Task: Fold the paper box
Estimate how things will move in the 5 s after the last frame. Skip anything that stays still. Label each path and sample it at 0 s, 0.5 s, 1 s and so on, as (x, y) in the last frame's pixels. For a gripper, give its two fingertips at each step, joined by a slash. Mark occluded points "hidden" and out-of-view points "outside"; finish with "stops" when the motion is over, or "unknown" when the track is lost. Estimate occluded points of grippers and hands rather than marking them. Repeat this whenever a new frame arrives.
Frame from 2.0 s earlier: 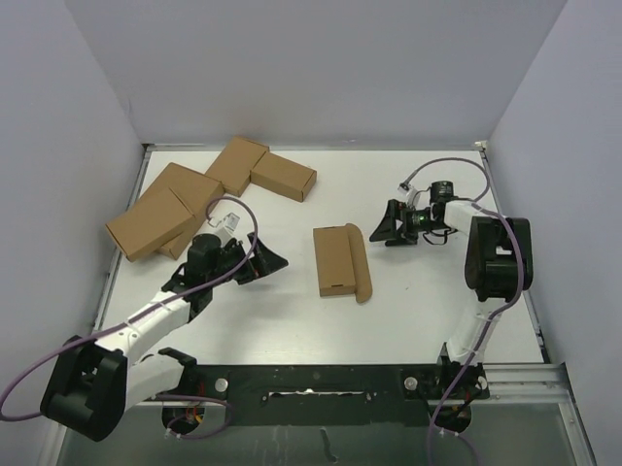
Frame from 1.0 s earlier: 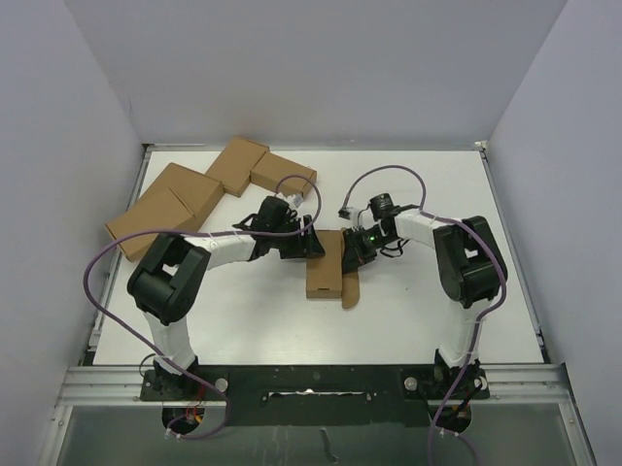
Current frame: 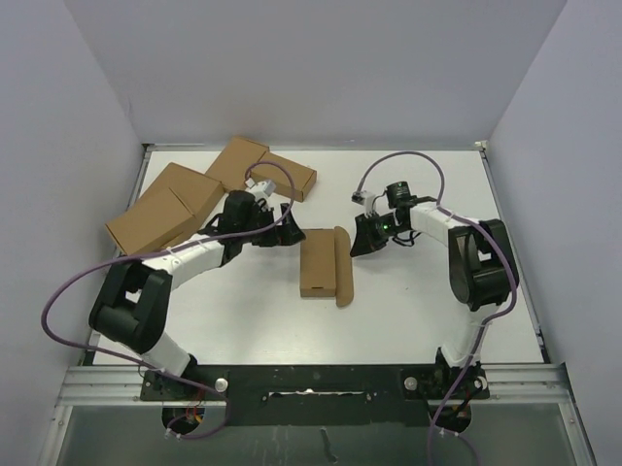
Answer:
robot's left gripper: (279, 237)/(305, 237) (299, 247)/(316, 244) (284, 240)/(307, 239) (268, 263)/(291, 262) (277, 262)/(298, 261) (281, 266)/(301, 265) (284, 267)/(301, 266) stops
robot's right gripper: (351, 256)/(352, 255) (335, 262)/(335, 261) (354, 258)/(357, 255) (353, 316)/(344, 287) (341, 317)/(331, 299) (336, 309)/(330, 299) (335, 304)/(333, 300) (335, 296)/(334, 293) (335, 292)/(335, 290) stops

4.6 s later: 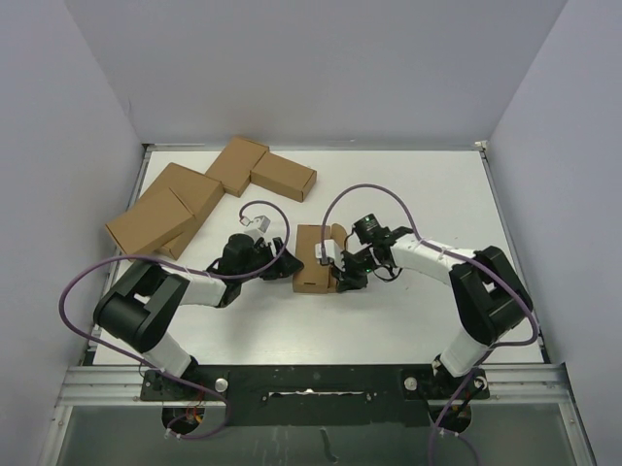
brown cardboard box: (320, 259) (320, 259) (322, 260) (324, 260) (325, 260) (326, 262) (329, 270) stops
robot's left gripper: (287, 265)/(302, 264) (288, 265)/(301, 263) (293, 263)/(306, 261) (284, 260)/(302, 258) (271, 262)/(287, 261) (279, 288)/(293, 285) (287, 276)/(301, 273) (292, 254)/(305, 252) (275, 232)/(299, 237) (313, 253)/(313, 293) (316, 277)/(307, 312)
robot's right gripper: (337, 291)/(337, 289) (336, 290)/(336, 289) (329, 293)/(329, 291) (339, 289)/(339, 276) (357, 231)/(364, 222) (337, 226)/(343, 223) (343, 242)/(346, 241) (358, 269)/(360, 267) (369, 267)/(374, 260) (377, 261)/(381, 252) (377, 260)/(380, 250)

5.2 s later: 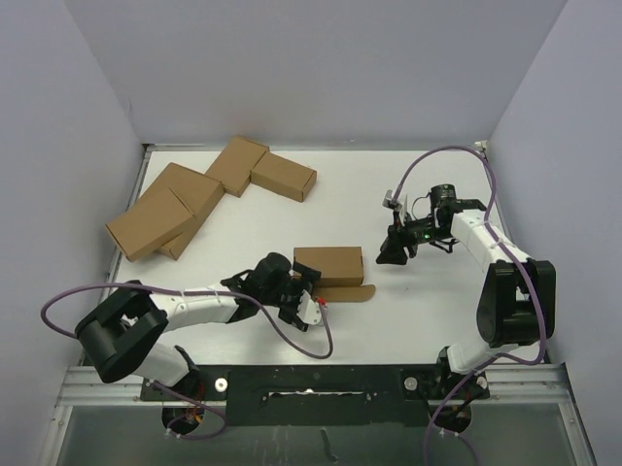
brown cardboard box: (329, 274) (330, 273) (330, 273) (330, 273) (330, 273) (327, 274) (322, 282) stops
robot's right gripper: (377, 260)/(380, 250) (376, 261)/(380, 250) (375, 269)/(377, 252) (384, 291)/(374, 263) (371, 238)/(369, 233) (359, 251)/(358, 249) (357, 274)/(356, 272) (365, 279)/(360, 271) (363, 332)/(350, 320) (346, 327)/(338, 321) (346, 324)/(342, 321)

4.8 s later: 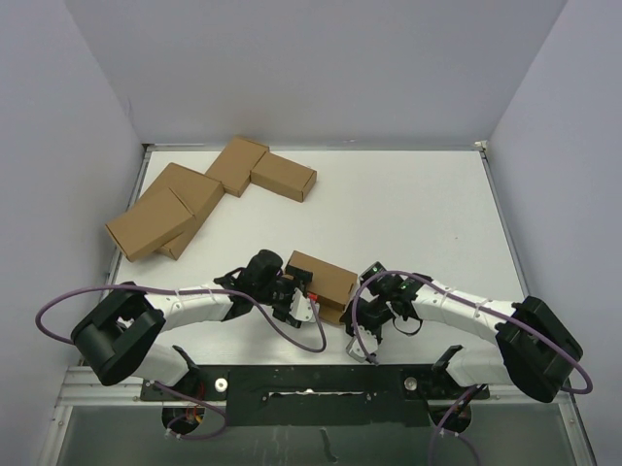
robot's left gripper: (311, 280)/(304, 309) (311, 281)/(304, 309) (311, 281)/(304, 309) (312, 281)/(304, 309) (312, 281)/(305, 309) (313, 281)/(306, 308) (314, 282)/(309, 304) (315, 284)/(312, 298) (317, 288)/(315, 295) (316, 260)/(324, 285) (263, 264)/(287, 267)
robot's right gripper: (347, 325)/(341, 321) (343, 324)/(341, 323) (338, 321)/(336, 320) (337, 321)/(335, 320) (341, 318)/(336, 314) (357, 299)/(345, 280) (365, 278)/(362, 251) (362, 276)/(362, 254) (362, 272)/(363, 250) (358, 289)/(354, 260) (352, 319)/(343, 283)

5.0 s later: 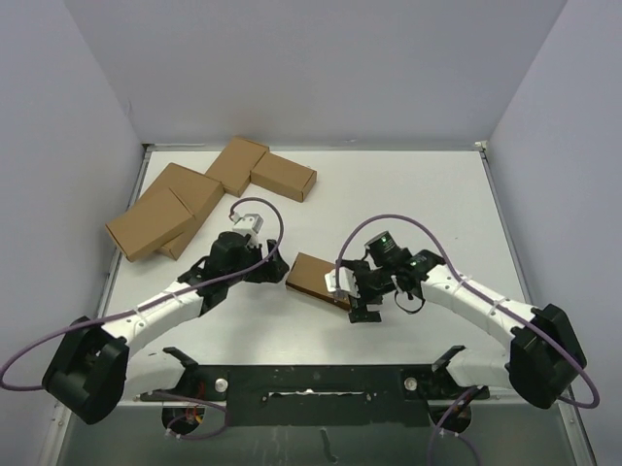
brown cardboard box: (322, 282) (321, 281) (322, 275) (325, 273) (328, 273) (339, 273) (339, 273) (339, 273) (339, 272) stops
robot's left gripper: (263, 264)/(287, 266) (275, 266)/(293, 265) (283, 264)/(295, 264) (282, 266)/(295, 266) (289, 271)/(303, 271) (299, 291)/(314, 294) (302, 287)/(315, 313) (302, 278)/(307, 304) (315, 274)/(317, 289) (316, 279)/(317, 283) (317, 280)/(318, 284)
robot's right gripper: (351, 319)/(343, 283) (349, 315)/(342, 284) (351, 298)/(349, 287) (365, 301)/(364, 265) (369, 308)/(370, 276) (380, 293)/(386, 261) (380, 296)/(381, 260) (380, 296)/(381, 260) (379, 298)/(378, 262) (373, 304)/(369, 268) (368, 285)/(366, 264)

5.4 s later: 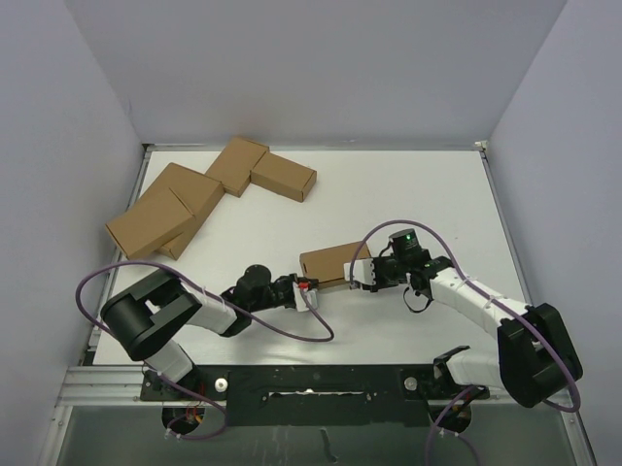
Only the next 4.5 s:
brown cardboard box: (336, 266) (336, 266) (337, 265) (337, 265) (337, 265) (337, 265) (341, 270) (345, 268) (347, 268) (335, 242)
robot's left gripper: (318, 280)/(319, 285) (313, 264)/(323, 290) (289, 254)/(309, 268) (273, 266)/(294, 265) (277, 276)/(297, 272) (280, 279)/(300, 271) (296, 276)/(312, 265) (304, 279)/(320, 269) (319, 277)/(328, 271) (306, 255)/(317, 252)
robot's right gripper: (369, 276)/(368, 268) (372, 282)/(371, 265) (374, 260)/(382, 235) (375, 243)/(385, 234) (369, 248)/(378, 247) (367, 253)/(371, 254) (370, 254)/(371, 255) (374, 254)/(376, 254) (375, 254)/(376, 255) (391, 243)/(397, 245)

